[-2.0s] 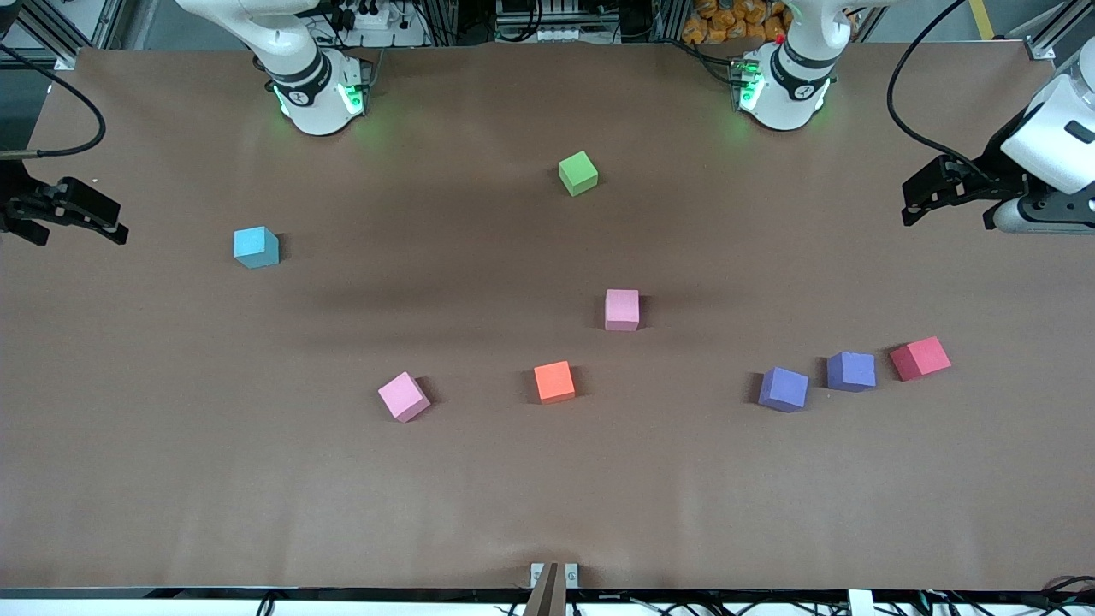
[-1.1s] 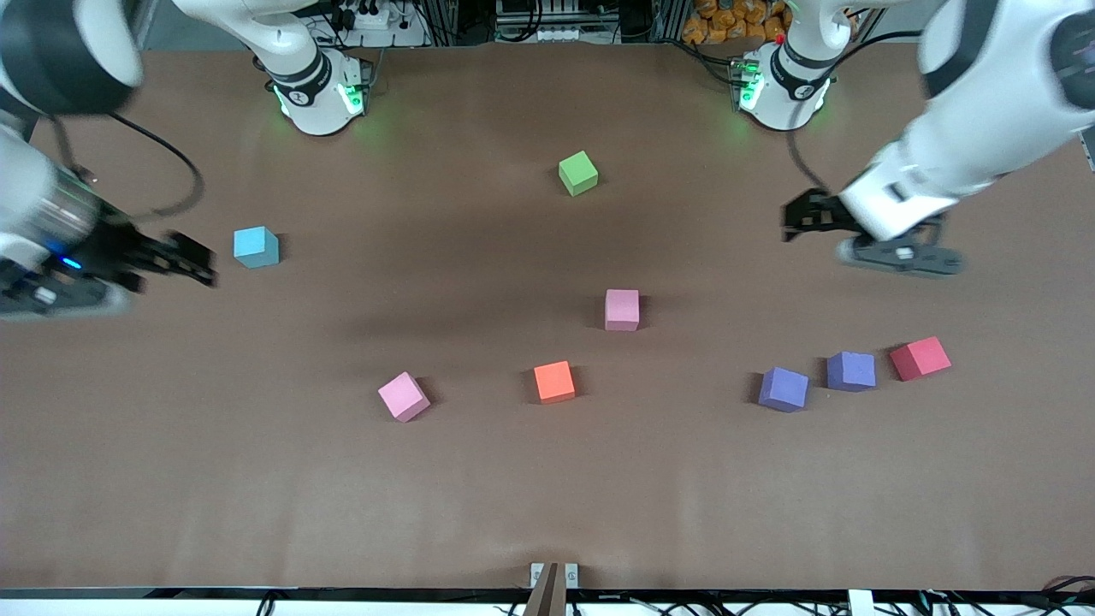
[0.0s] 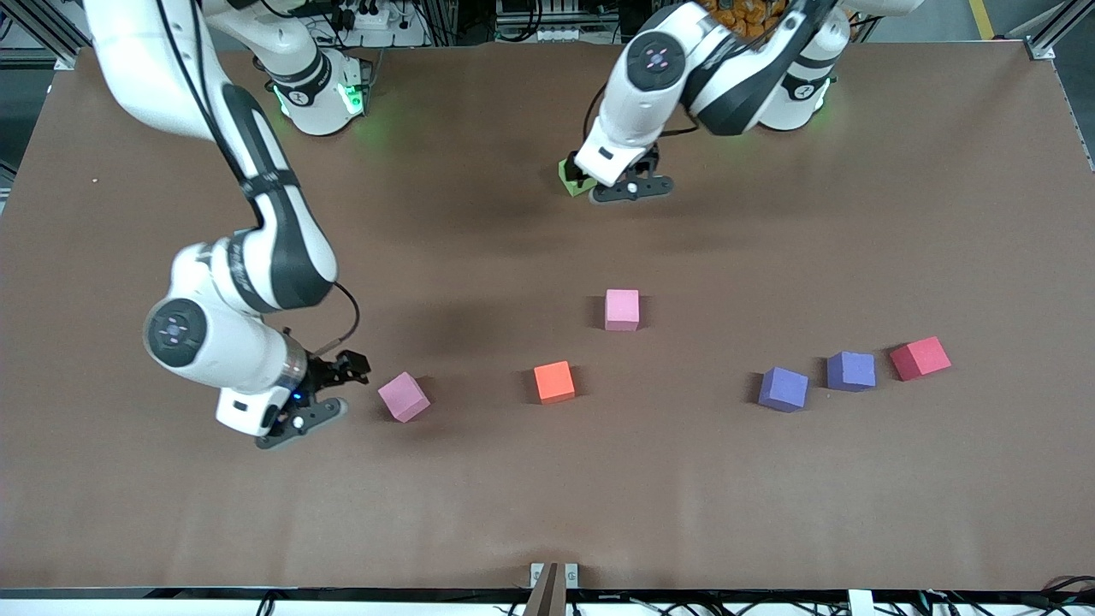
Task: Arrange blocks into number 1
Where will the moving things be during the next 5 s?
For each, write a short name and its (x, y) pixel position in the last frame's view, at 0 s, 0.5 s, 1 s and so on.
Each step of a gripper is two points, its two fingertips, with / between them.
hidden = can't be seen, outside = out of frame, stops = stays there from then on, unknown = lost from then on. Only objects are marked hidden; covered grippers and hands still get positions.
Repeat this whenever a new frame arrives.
pink block: (404, 397) (404, 397) (404, 397) (404, 397) (404, 398) (404, 400) (402, 403) (387, 387) (386, 363) (407, 332) (435, 300)
robot's left gripper: (581, 184)/(628, 178) (557, 186)/(597, 173) (560, 185)/(598, 169) (561, 183)/(598, 165) (561, 180)/(596, 164) (565, 179)/(587, 172) (553, 173)/(574, 169) (548, 171)/(569, 170) (547, 173)/(568, 172) (534, 181)/(575, 177) (560, 234)/(604, 224)
robot's right gripper: (316, 403)/(363, 380) (351, 416)/(395, 391) (365, 419)/(408, 394) (380, 412)/(422, 389) (382, 411)/(423, 388) (386, 410)/(419, 391) (386, 412)/(412, 399) (371, 394)/(400, 385) (360, 364)/(391, 359) (390, 330)/(421, 328) (414, 298)/(444, 295)

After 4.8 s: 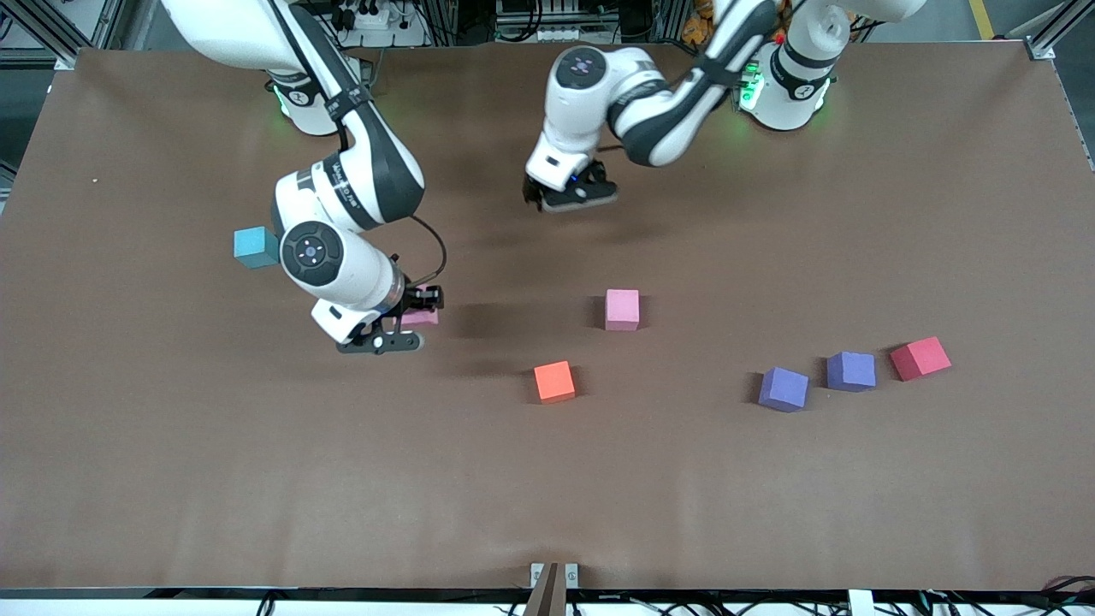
pink block: (419, 310) (469, 277) (530, 233) hidden (561, 197) (561, 197) (561, 197) (561, 197) (561, 197) (561, 197) hidden
robot's left gripper: (539, 208)/(582, 200) (628, 300)/(675, 293) (622, 327)/(668, 321) (612, 323)/(657, 317) (603, 316)/(647, 311) (601, 315)/(644, 311) (613, 322)/(640, 318) (606, 308)/(633, 306) (572, 273)/(597, 273) (562, 249)/(587, 250) (558, 242)/(583, 243)
robot's right gripper: (402, 308)/(432, 306) (454, 273)/(484, 270) (515, 236)/(543, 234) (534, 222)/(561, 220) (548, 202)/(574, 200) (550, 199)/(575, 198) (544, 196)/(582, 194) (522, 196)/(566, 195) (465, 232)/(511, 235) (379, 275)/(426, 283) (253, 304)/(302, 302)

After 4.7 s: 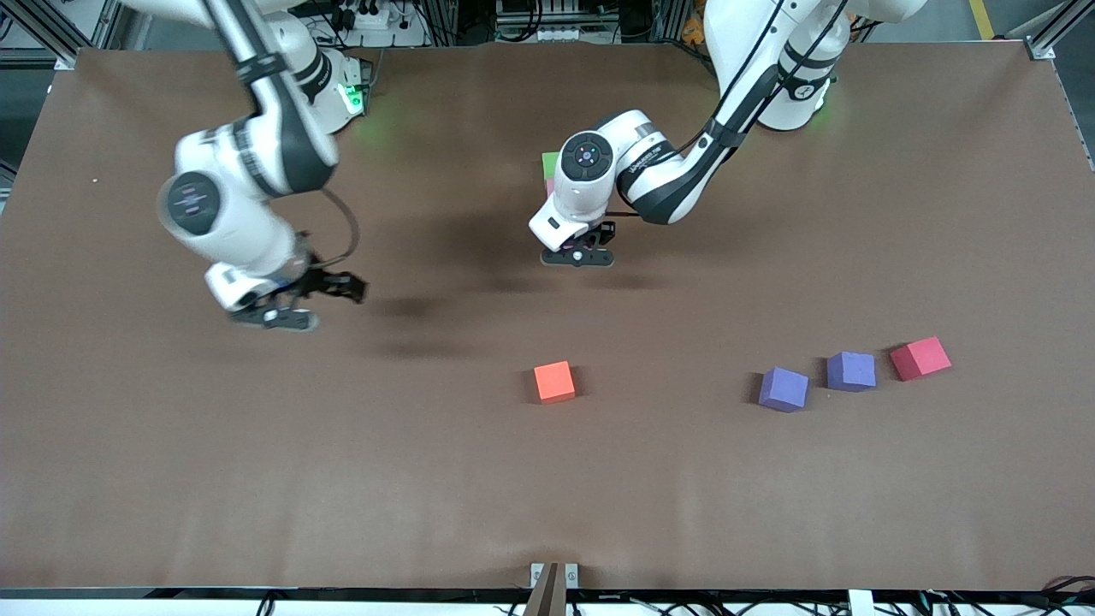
light blue block: hidden hidden (257, 246) (257, 246) (257, 246) (258, 246) (268, 252) (286, 263) (347, 274) (449, 276) (507, 271)
robot's left gripper: (561, 245)/(585, 246) (556, 239)/(581, 240) (551, 233)/(575, 233) (549, 231)/(573, 232) (547, 231)/(574, 231) (555, 256)/(600, 250) (673, 328)/(723, 321) (755, 355)/(807, 358) (789, 371)/(840, 380) (775, 376)/(824, 383) (772, 383)/(820, 390)
robot's right gripper: (313, 293)/(360, 298) (229, 301)/(277, 292) (224, 279)/(268, 271) (223, 268)/(265, 262) (228, 263)/(269, 257) (232, 259)/(272, 253) (242, 253)/(274, 247) (244, 255)/(270, 250) (332, 286)/(361, 276) (434, 288)/(465, 279) (509, 272)/(538, 264)

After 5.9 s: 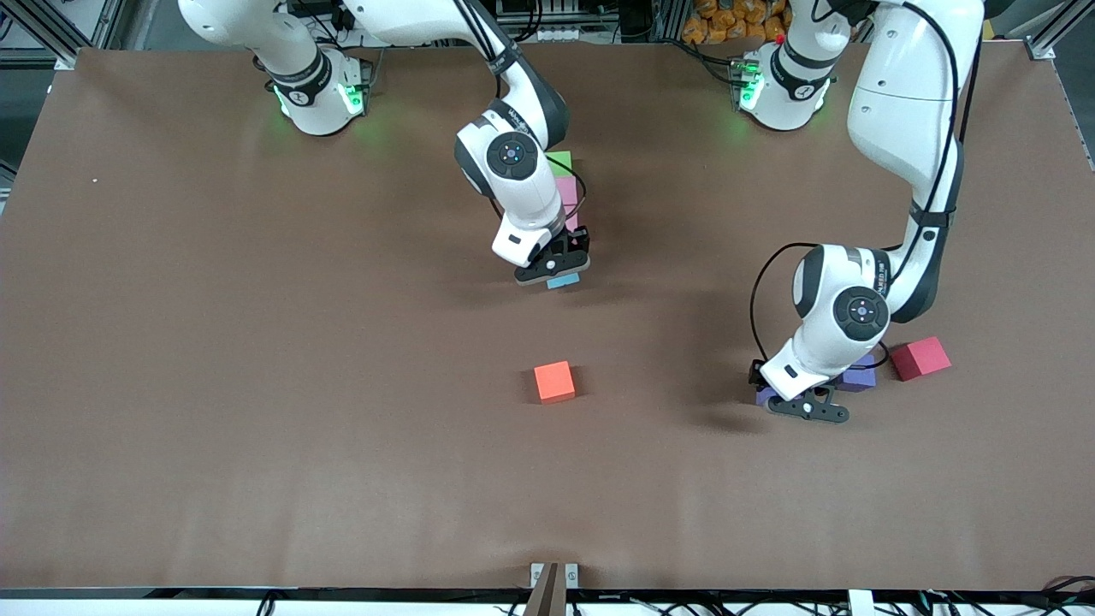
purple block: (780, 388) (771, 389) (753, 363) (749, 359) (749, 359) (747, 359) (731, 358) (716, 356) (659, 338) (605, 319) (596, 326)
robot's left gripper: (759, 388)/(797, 394) (751, 387)/(783, 393) (735, 356)/(766, 364) (732, 352)/(763, 360) (732, 350)/(763, 358) (732, 349)/(763, 356) (732, 348)/(762, 356) (724, 350)/(755, 357) (636, 334)/(667, 336) (578, 312)/(608, 311) (578, 324)/(607, 319)
robot's right gripper: (545, 270)/(573, 262) (549, 266)/(577, 259) (550, 258)/(578, 256) (544, 256)/(572, 255) (544, 257)/(572, 256) (548, 258)/(578, 258) (545, 256)/(580, 255) (526, 258)/(564, 259) (446, 287)/(490, 286) (303, 284)/(363, 281) (213, 291)/(277, 290)

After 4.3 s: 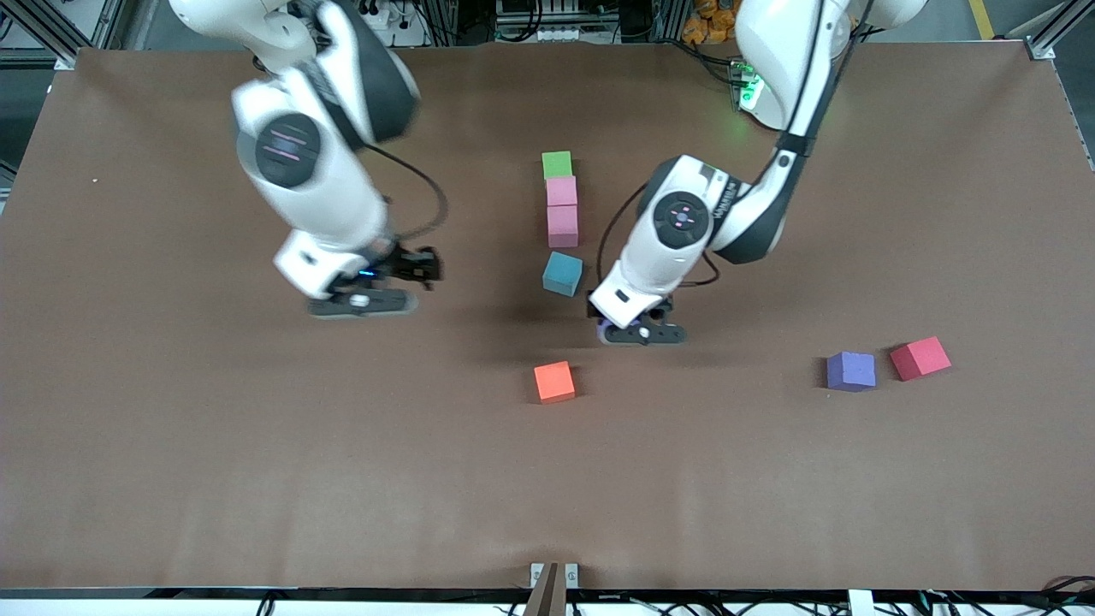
purple block: (618, 322) (592, 317) (598, 335) (582, 326) (568, 318) hidden hidden hidden (562, 286) stops
robot's left gripper: (602, 322)/(633, 322) (574, 314)/(603, 311) (580, 333)/(609, 328) (557, 326)/(587, 323) (550, 320)/(580, 318) (543, 311)/(572, 310) (542, 307)/(571, 307) (539, 297)/(567, 299) (546, 288)/(574, 291) stops
robot's right gripper: (378, 288)/(429, 285) (244, 284)/(309, 282) (181, 294)/(246, 294) (159, 292)/(225, 293) (152, 293)/(218, 295) (143, 293)/(208, 296) (141, 288)/(206, 291) (133, 274)/(200, 278) stops

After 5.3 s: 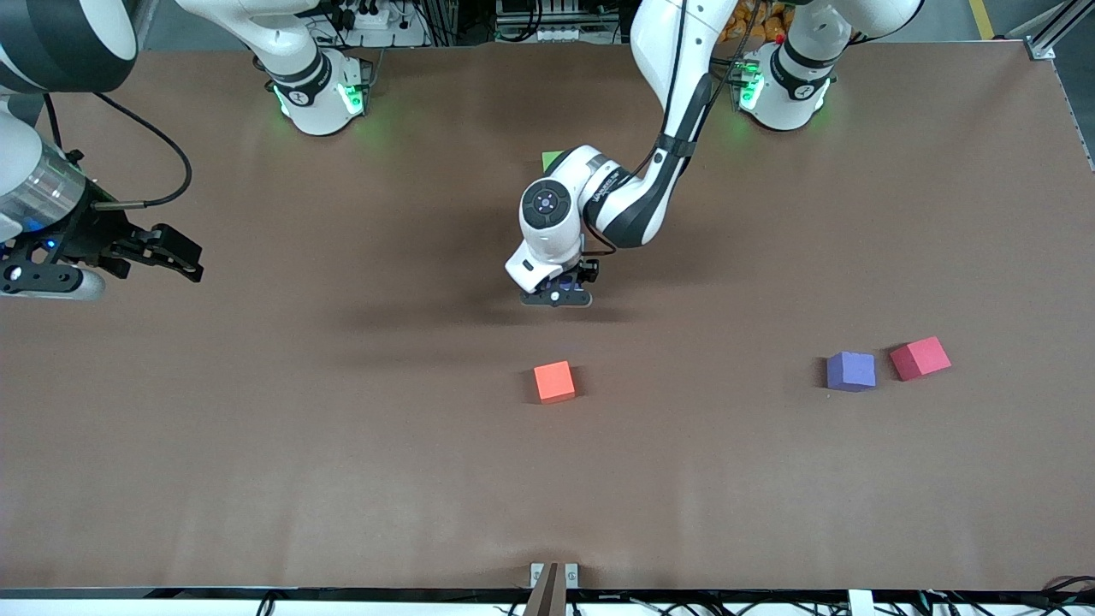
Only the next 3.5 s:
robot's left gripper: (549, 282)/(577, 282) (543, 283)/(584, 283) (568, 319)/(618, 313) (677, 340)/(732, 328) (843, 323)/(898, 302) (901, 302)/(962, 281) (937, 263)/(1003, 247) (927, 224)/(996, 210)
robot's right gripper: (131, 273)/(198, 276) (131, 273)/(198, 276) (129, 265)/(196, 268) (80, 244)/(150, 248) (62, 217)/(136, 221) (54, 209)/(128, 213) (58, 198)/(131, 203) (68, 202)/(139, 207)

